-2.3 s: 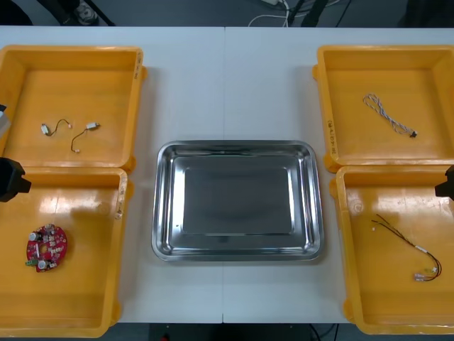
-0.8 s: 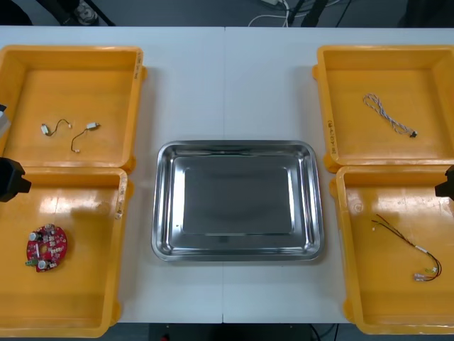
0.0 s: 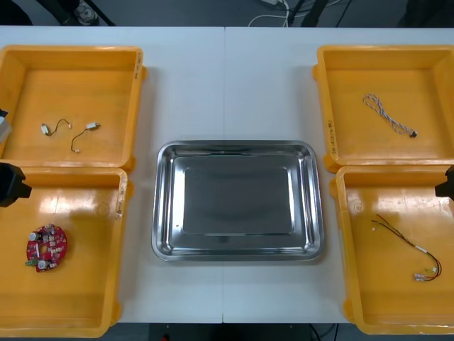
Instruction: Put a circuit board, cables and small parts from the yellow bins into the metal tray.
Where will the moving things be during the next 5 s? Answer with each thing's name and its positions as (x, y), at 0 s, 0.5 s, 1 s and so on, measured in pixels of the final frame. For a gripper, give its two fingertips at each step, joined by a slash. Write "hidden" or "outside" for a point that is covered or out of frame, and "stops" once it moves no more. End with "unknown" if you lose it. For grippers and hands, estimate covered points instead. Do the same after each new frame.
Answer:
robot's left gripper: (30, 193)/(4, 190) (30, 194)/(5, 188) (22, 207)/(3, 193) (23, 226)/(11, 205) (20, 242)/(8, 221) (21, 254)/(15, 229) (28, 263)/(24, 238) (36, 266)/(32, 242) (31, 270)/(26, 246) (37, 274)/(32, 251) (39, 266)/(38, 261)
robot's right gripper: (436, 192)/outside (436, 192)/outside (436, 192)/outside (436, 199)/outside (437, 220)/outside (425, 237)/(447, 233) (396, 242)/(415, 235) (412, 246)/(429, 234) (408, 254)/(424, 240) (410, 251)/(426, 237) (414, 244)/(414, 243)

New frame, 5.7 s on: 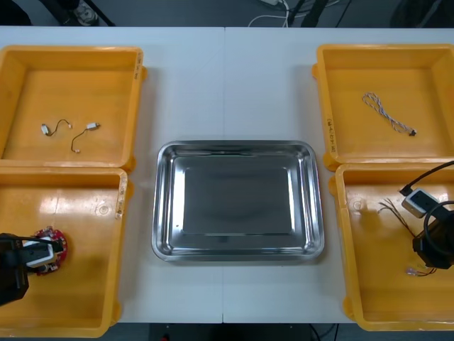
round red circuit board: (47, 251) (36, 236) (36, 213) (75, 190) (115, 183) (149, 186) (178, 190) (185, 198) (192, 207) (197, 215) (198, 220)
red, black and yellow wire harness: (411, 241) (419, 241) (435, 221) (442, 203) (429, 194) (404, 188) (383, 185) (375, 187) (367, 190) (361, 193) (360, 194)
robot's left gripper: (37, 269)/(36, 265) (21, 255)/(20, 250) (24, 234)/(22, 230) (72, 208)/(69, 205) (110, 199)/(107, 196) (151, 197)/(148, 193) (179, 212)/(175, 209) (187, 220)/(184, 217) (191, 227)/(188, 224) (195, 231)/(192, 228) (196, 236)/(193, 233)
robot's right gripper: (415, 241)/(416, 241) (429, 245)/(430, 245) (447, 222)/(448, 221) outside (443, 186)/(443, 185) (414, 181)/(414, 180) (386, 180)/(386, 179) (377, 181)/(377, 180) (374, 184)/(374, 184) (371, 188)/(371, 187) (370, 189)/(370, 188)

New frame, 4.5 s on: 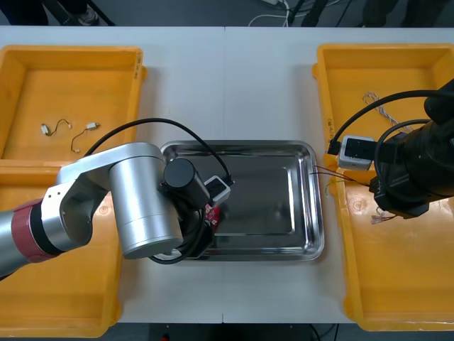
red, black and yellow wire harness: (361, 193) (360, 194) (360, 194) (351, 196) (343, 198) (317, 202) (294, 214) (285, 223) (281, 226) (278, 227) (275, 227)
robot's left gripper: (195, 231)/(192, 228) (196, 236)/(193, 233) (199, 239)/(190, 229) (202, 241)/(187, 224) (193, 225)/(175, 210) (168, 193)/(147, 179) (143, 156)/(121, 147) (99, 132)/(74, 127) (72, 125)/(49, 121) (63, 123)/(39, 120) (60, 120)/(37, 120)
robot's right gripper: (371, 188)/(371, 187) (370, 189)/(370, 188) (370, 189)/(371, 188) (371, 189)/(371, 188) (358, 190)/(358, 190) (317, 194)/(317, 193) (301, 205)/(301, 205) (292, 221)/(292, 221) (279, 221)/(279, 221) (278, 222)/(278, 221) (280, 233)/(278, 210)

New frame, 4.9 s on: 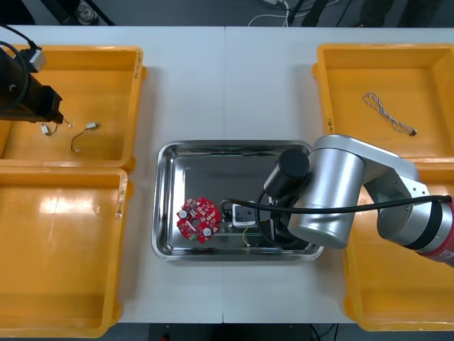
robot's left gripper: (60, 121)/(37, 120) (54, 124)/(32, 122) (49, 126)/(27, 125) (48, 127)/(26, 127) (55, 128)/(35, 128) (55, 126)/(34, 126) (55, 128)/(34, 128) (48, 125)/(44, 125) (50, 130)/(47, 130) (51, 121)/(47, 120) (50, 113)/(45, 112)
robot's right gripper: (279, 233)/(278, 210) (289, 231)/(287, 207) (301, 208)/(303, 184) (322, 167)/(330, 144) (364, 138)/(380, 119) (403, 122)/(426, 108) (423, 129)/(448, 120) (410, 124)/(432, 118) (406, 114)/(428, 111) (403, 110)/(423, 106) (401, 110)/(420, 106)

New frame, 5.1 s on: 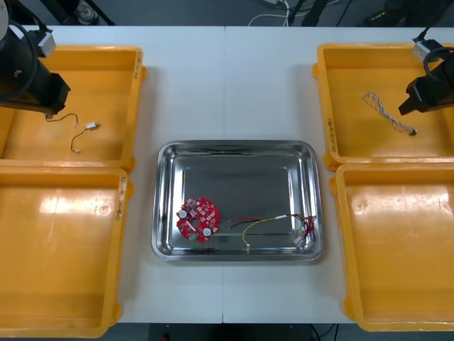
short black cable with white connectors: (60, 117) (101, 124) (154, 141) hidden hidden hidden (201, 178) stops
twisted white and grey cable: (388, 114) (388, 114) (388, 114) (388, 114) (388, 114) (388, 114) (388, 114) (386, 114) (382, 113) (394, 107) (398, 95)
robot's left gripper: (54, 111)/(50, 111) (98, 115)/(94, 114) (148, 135)/(144, 135) (172, 155)/(168, 154) (183, 165)/(180, 165) (195, 168)/(188, 167) (203, 169)/(182, 167) (197, 171)/(175, 170) (170, 154)/(147, 155) (137, 141)/(114, 142) (112, 130)/(91, 127)
robot's right gripper: (400, 113)/(419, 109) (399, 107)/(418, 102) (388, 108)/(406, 100) (383, 107)/(400, 99) (380, 118)/(396, 110) (380, 124)/(396, 117) (381, 124)/(391, 119) (386, 121)/(386, 121) (381, 116)/(381, 116) (397, 111)/(398, 111) (409, 94)/(409, 94)

